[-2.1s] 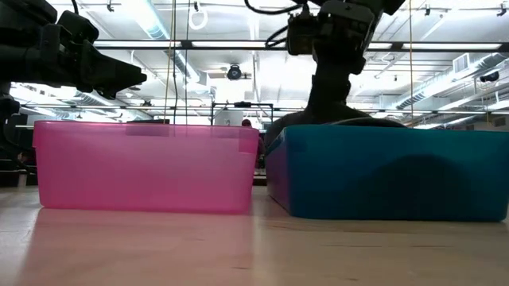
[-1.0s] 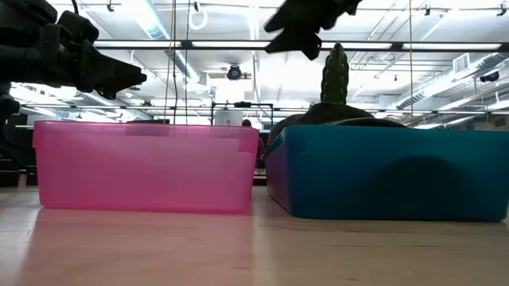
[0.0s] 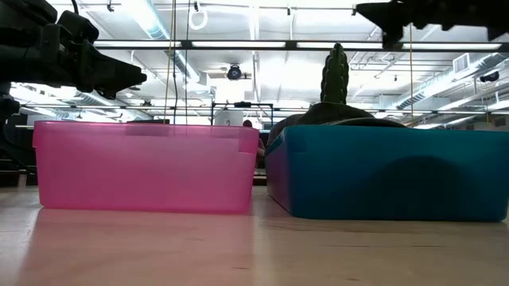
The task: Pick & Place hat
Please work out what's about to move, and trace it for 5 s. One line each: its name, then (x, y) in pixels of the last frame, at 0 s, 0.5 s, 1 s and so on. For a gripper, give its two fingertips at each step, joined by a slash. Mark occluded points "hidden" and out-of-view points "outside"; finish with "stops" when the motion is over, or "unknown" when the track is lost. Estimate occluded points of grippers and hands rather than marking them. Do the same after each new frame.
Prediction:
robot's left gripper: (146, 78)/(140, 72) (146, 78)/(140, 72) (146, 78)/(140, 72) (146, 78)/(140, 72) (146, 78)/(140, 72) (146, 78)/(140, 72) (146, 79)/(140, 70) (146, 77)/(141, 67) (146, 69)/(141, 57) (145, 50)/(139, 36) (133, 41)/(130, 28)
robot's right gripper: outside/(354, 2) outside outside outside/(410, 12) (412, 31)/(398, 43) (405, 63)/(394, 70) stops

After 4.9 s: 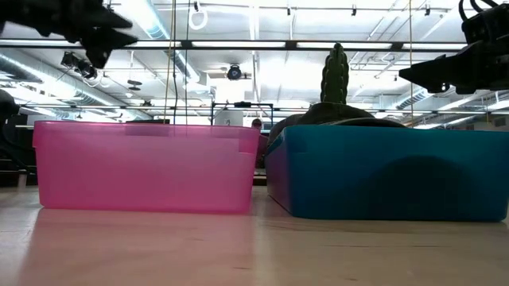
robot's left gripper: (138, 43)/(133, 30) (118, 33)/(118, 18) (69, 29)/(75, 11) outside outside outside outside outside outside outside outside

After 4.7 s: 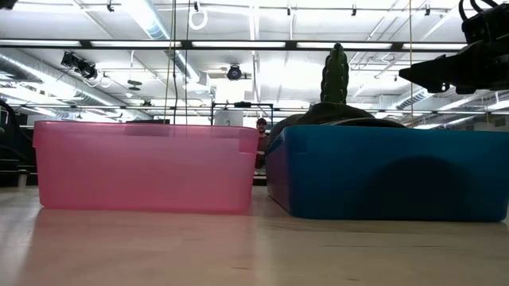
dark gray baseball cap: hidden hidden (104, 57) (180, 86) (192, 103) (192, 110) (177, 124) (156, 171) (151, 182) stops
robot's left gripper: outside outside (115, 35)/(115, 35) (176, 77)/(176, 77) (186, 99)/(186, 99) (176, 95)/(175, 95) (175, 96)/(172, 94) (154, 97)/(144, 93) (165, 86)/(164, 87) (180, 77)/(187, 78) (168, 106)/(178, 107)

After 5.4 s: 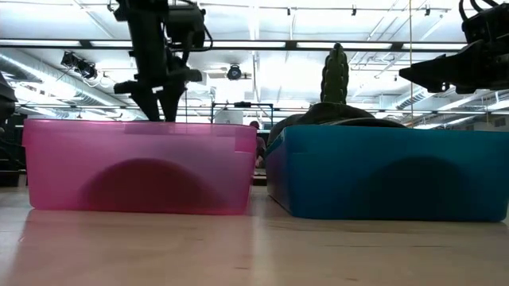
dark blue baseball cap: hidden hidden hidden hidden hidden (180, 134) (186, 100) (184, 79) (183, 95) (190, 122) (193, 134)
robot's left gripper: (159, 125)/(172, 124) (166, 140)/(179, 138) (165, 155)/(178, 151) (165, 170)/(177, 168) (174, 168)/(174, 168) (185, 132)/(185, 132) (196, 83)/(196, 83) (178, 61)/(178, 61) (167, 75)/(167, 75) (165, 105)/(165, 105) (164, 126)/(162, 125)

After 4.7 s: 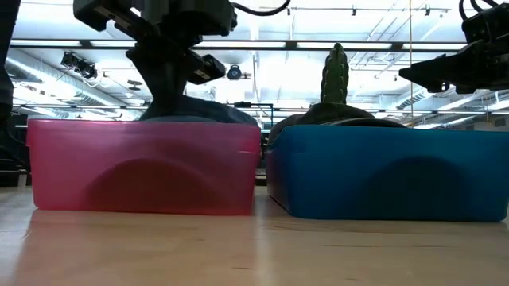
dark blue baseball cap: (195, 130) (192, 137) (189, 144) stops
robot's left gripper: (171, 112)/(171, 112) (167, 128)/(160, 127) (173, 131)/(150, 127) (180, 130)/(167, 128) (194, 127)/(177, 124) (190, 110)/(176, 105) (211, 65)/(202, 53) (189, 85)/(184, 73) (154, 72)/(151, 59) (138, 68)/(133, 54) (140, 53)/(135, 38)

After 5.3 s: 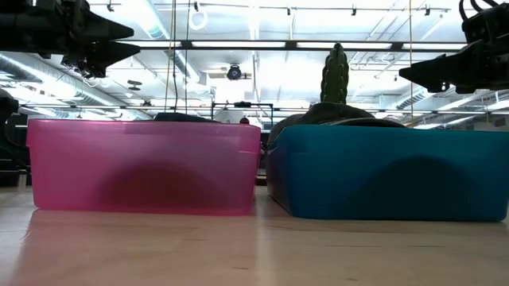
robot's left gripper: (140, 48)/(133, 33) (146, 69)/(141, 57) (144, 75)/(135, 66) stops

